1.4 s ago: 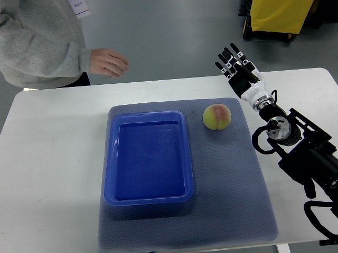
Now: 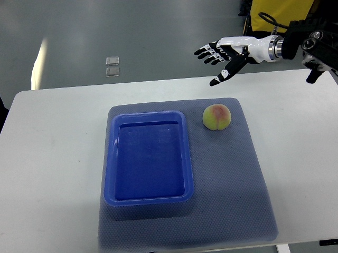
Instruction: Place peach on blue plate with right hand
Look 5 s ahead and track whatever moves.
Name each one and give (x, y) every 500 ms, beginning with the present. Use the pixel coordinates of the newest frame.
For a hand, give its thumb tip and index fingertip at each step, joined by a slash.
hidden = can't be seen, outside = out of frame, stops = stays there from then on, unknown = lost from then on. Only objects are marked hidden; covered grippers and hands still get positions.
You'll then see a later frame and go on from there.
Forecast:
yellow-red peach: (217, 117) (217, 117) (217, 117) (213, 119) (210, 108) (210, 78) (210, 49) (160, 107) (135, 147) (146, 147) (149, 147)
right black-and-white robot hand: (211, 84)/(195, 53) (217, 103)/(199, 75) (222, 122)/(203, 96) (221, 128)/(203, 105) (219, 119)/(202, 96) (220, 92)/(200, 64) (222, 64)/(199, 32) (171, 119)/(149, 93) (146, 157)/(125, 135) (156, 158)/(131, 137) (155, 124)/(129, 97)

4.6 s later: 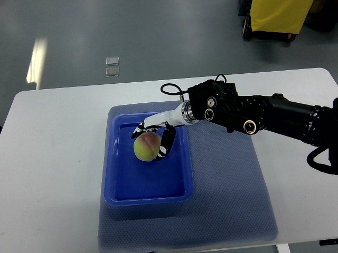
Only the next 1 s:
right black-and-white robot hand: (158, 158)/(133, 137) (154, 115)/(128, 86) (232, 17)/(208, 1)

